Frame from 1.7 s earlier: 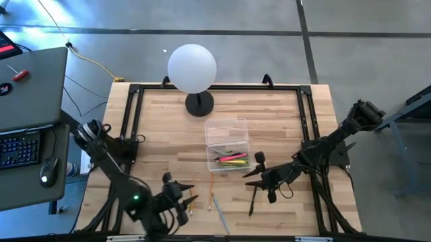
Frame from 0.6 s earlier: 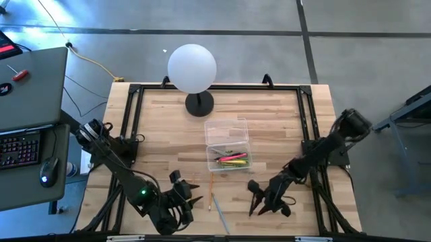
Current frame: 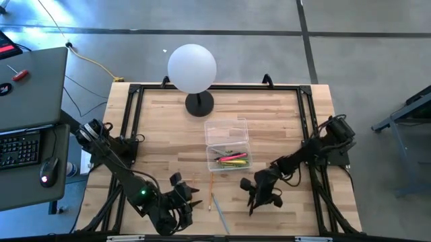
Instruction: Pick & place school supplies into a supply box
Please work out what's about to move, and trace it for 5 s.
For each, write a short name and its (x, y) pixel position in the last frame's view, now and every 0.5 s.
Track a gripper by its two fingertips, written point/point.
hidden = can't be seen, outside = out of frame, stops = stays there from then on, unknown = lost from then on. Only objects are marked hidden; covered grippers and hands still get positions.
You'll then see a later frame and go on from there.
black pen: (253, 201) (252, 200) (251, 200) (249, 199) (249, 199) (249, 199) (249, 200) (249, 200) (248, 199) (246, 195) (243, 191)
robot's right gripper: (253, 210)/(249, 208) (255, 207)/(251, 206) (252, 207)/(248, 205) (248, 206)/(246, 205) (248, 208)/(244, 205) (250, 203)/(246, 201) (249, 202)/(246, 200) (250, 203)/(247, 201) (248, 205)/(244, 204) (247, 205)/(244, 204) (240, 205)/(240, 204)

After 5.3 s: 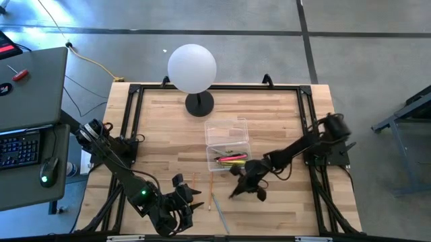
black pen: (241, 188) (232, 160) (231, 152) (232, 150) stops
robot's left gripper: (201, 192)/(204, 203) (201, 192)/(204, 203) (201, 191)/(204, 202) (201, 191)/(204, 202) (201, 192)/(204, 202) (202, 186)/(205, 196) (205, 185)/(209, 196) (209, 185)/(212, 195) (208, 187)/(211, 197) (210, 190)/(213, 201) (212, 194)/(214, 205)
robot's right gripper: (235, 196)/(234, 195) (227, 160)/(227, 159) (226, 157)/(225, 155) (225, 158)/(225, 154) (228, 170)/(227, 166) (234, 189)/(232, 184) (235, 206)/(232, 202) (228, 216)/(225, 213) (223, 219)/(219, 217) (221, 215)/(217, 213) (219, 214)/(215, 212)

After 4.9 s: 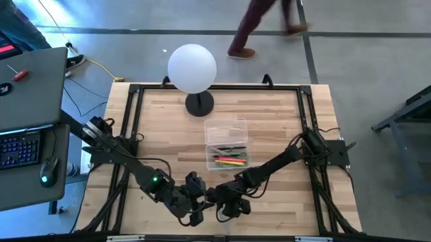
light blue pencil: (222, 214) (223, 214) (223, 214) (225, 216) (239, 216) (248, 216) (257, 216) (259, 216) (259, 216) (257, 214) (250, 206)
robot's right gripper: (222, 214)/(218, 213) (216, 211)/(213, 209) (214, 211)/(214, 211) (219, 208)/(219, 208) (230, 201)/(230, 201) (250, 199)/(250, 199) (255, 204)/(252, 202) (260, 209)/(257, 208) (260, 209)/(256, 208) (261, 209)/(261, 209) (249, 204)/(248, 203)

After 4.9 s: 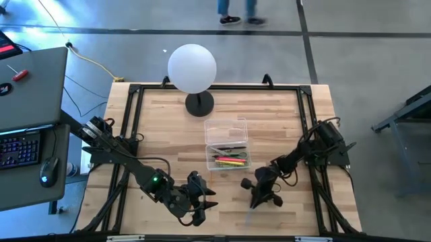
light blue pencil: (253, 208) (239, 201) (240, 201) (240, 201) (238, 186) (233, 164) (229, 154) stops
robot's left gripper: (215, 193)/(218, 204) (215, 194)/(218, 204) (215, 194)/(218, 204) (215, 193)/(218, 204) (215, 193)/(218, 204) (216, 191)/(218, 202) (217, 191)/(219, 202) (217, 192)/(219, 203) (216, 194)/(218, 205) (191, 194)/(196, 204) (198, 190)/(204, 199)
robot's right gripper: (251, 206)/(250, 205) (241, 197)/(240, 196) (243, 198)/(241, 197) (242, 199)/(242, 198) (240, 202)/(240, 201) (233, 159)/(233, 159) (230, 155)/(230, 155) (230, 154)/(230, 151) (231, 163)/(231, 160) (237, 164)/(237, 161) (244, 187)/(242, 184)

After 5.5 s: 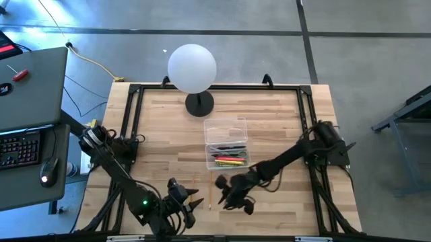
orange pencil: (211, 192) (211, 192) (211, 191) (214, 193) (219, 199) (220, 200) (220, 201) (220, 201) (220, 201) (220, 199) (225, 190)
robot's left gripper: (199, 189)/(204, 198) (193, 197)/(197, 207) (191, 200)/(195, 211) stops
robot's right gripper: (223, 208)/(220, 205) (212, 208)/(209, 205) (211, 207)/(208, 205) (212, 208)/(210, 206) (213, 214)/(213, 214) (213, 214)/(210, 211) (215, 217)/(212, 216) (212, 214)/(209, 212) (213, 213)/(211, 212) (212, 213)/(211, 212) (217, 207)/(217, 207)

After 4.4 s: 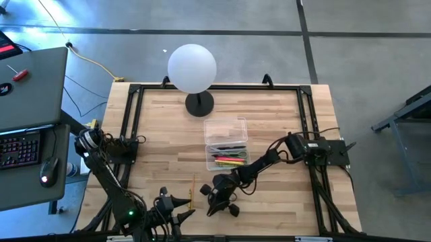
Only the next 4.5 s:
orange pencil: (220, 200) (224, 192) (226, 176) (225, 154) (227, 146) stops
robot's left gripper: (191, 200)/(195, 210) (191, 200)/(196, 210) (192, 200)/(196, 210) (192, 200)/(196, 210) (199, 192)/(204, 201) (200, 189)/(205, 199) (200, 191)/(205, 200) (207, 188)/(212, 197) (207, 183)/(212, 192) (179, 189)/(187, 194)
robot's right gripper: (212, 213)/(212, 212) (214, 209)/(214, 208) (210, 186)/(210, 185) (209, 157)/(209, 157) (211, 151)/(211, 150) (211, 153)/(211, 151) (211, 161)/(210, 158) (218, 188)/(216, 184) (219, 188)/(218, 185) (221, 187)/(220, 184)

